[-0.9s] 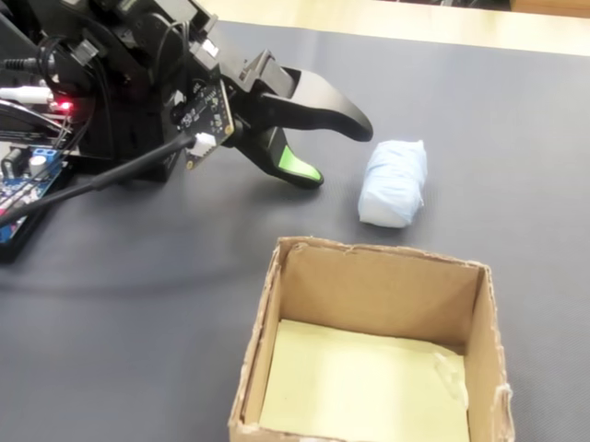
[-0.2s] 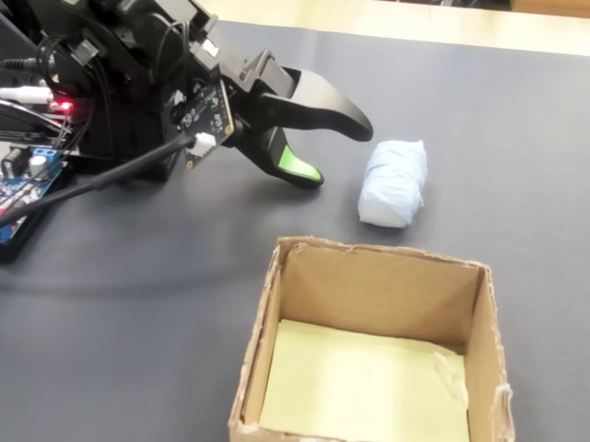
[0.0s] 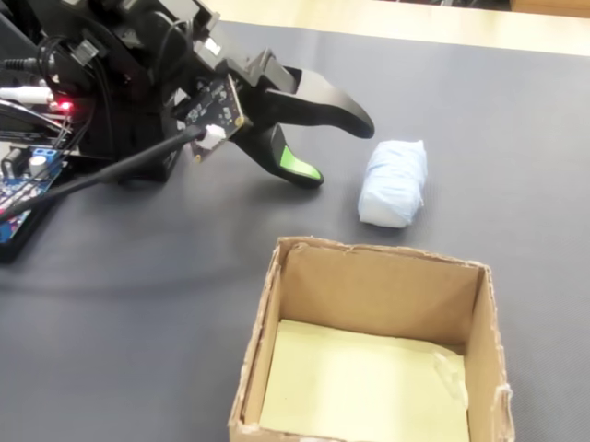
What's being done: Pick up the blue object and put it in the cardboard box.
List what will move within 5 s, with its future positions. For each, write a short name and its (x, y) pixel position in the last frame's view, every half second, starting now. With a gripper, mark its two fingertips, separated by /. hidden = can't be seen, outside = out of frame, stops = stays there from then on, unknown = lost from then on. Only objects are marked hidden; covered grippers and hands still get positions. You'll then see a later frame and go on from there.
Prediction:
light blue yarn-wrapped block: (393, 183) (393, 183) (393, 183) (407, 186) (424, 191) (447, 117) (472, 180) (432, 316) (434, 374) (440, 374) (443, 374)
gripper: (368, 154)/(331, 179) (369, 150)/(328, 172) (407, 108)/(360, 132) (433, 162)/(384, 174) (448, 189)/(420, 196) (480, 94)/(453, 116) (551, 162)/(517, 182) (508, 299)/(463, 304) (528, 228)/(479, 259) (496, 89)/(453, 138) (412, 100)/(379, 139)

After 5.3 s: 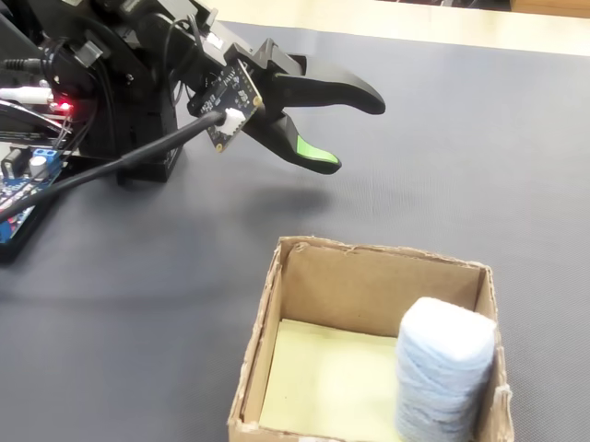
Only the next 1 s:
gripper: (381, 129)/(349, 161) (365, 148)/(330, 175) (365, 149)/(329, 176)

